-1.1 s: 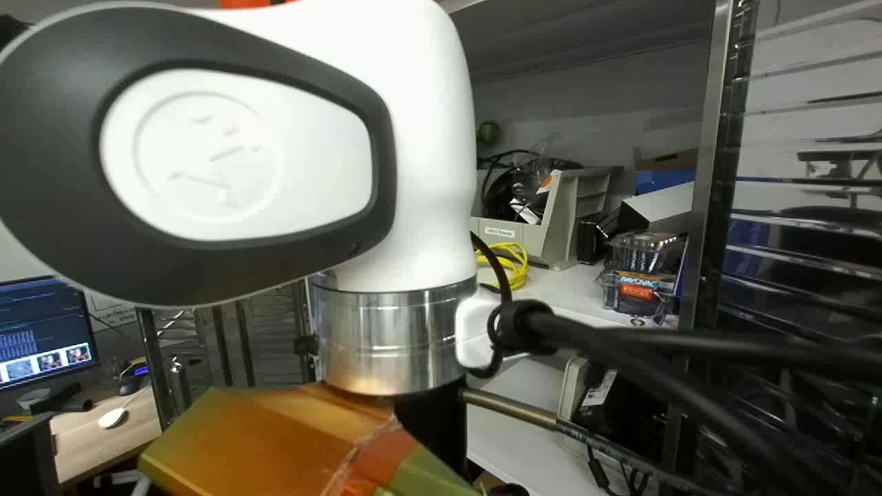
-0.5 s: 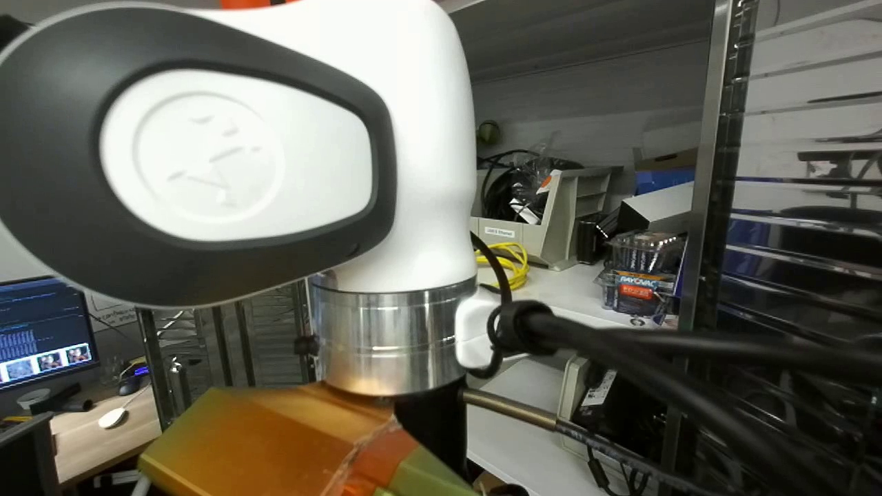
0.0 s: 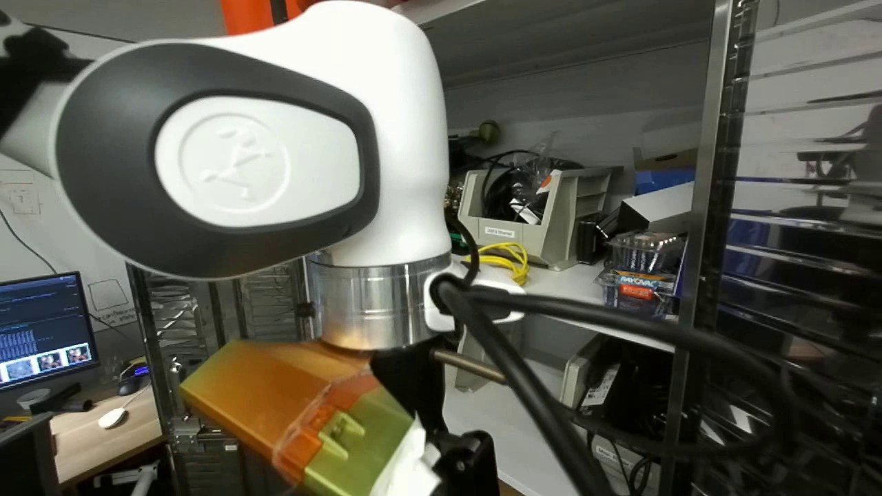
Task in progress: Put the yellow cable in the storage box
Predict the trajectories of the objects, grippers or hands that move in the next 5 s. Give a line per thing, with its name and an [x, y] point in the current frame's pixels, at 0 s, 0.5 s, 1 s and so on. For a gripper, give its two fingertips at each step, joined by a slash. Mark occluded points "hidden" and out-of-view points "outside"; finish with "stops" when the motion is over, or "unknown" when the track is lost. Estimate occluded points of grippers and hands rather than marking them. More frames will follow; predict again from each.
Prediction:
coiled yellow cable: [488, 274] [488, 274] [488, 274] [488, 274] [488, 274] [490, 278] [489, 282] [485, 290] [483, 261] [490, 200] [517, 156]
gripper: outside [474, 397]/[411, 367] [503, 322]/[456, 293] [524, 287]/[488, 260] [522, 301]/[496, 282] [513, 300]/[506, 296] [512, 299]/[508, 297] [515, 311]/[510, 310] [505, 288]/[501, 286] [511, 208]/[506, 206] [541, 167]/[537, 165]

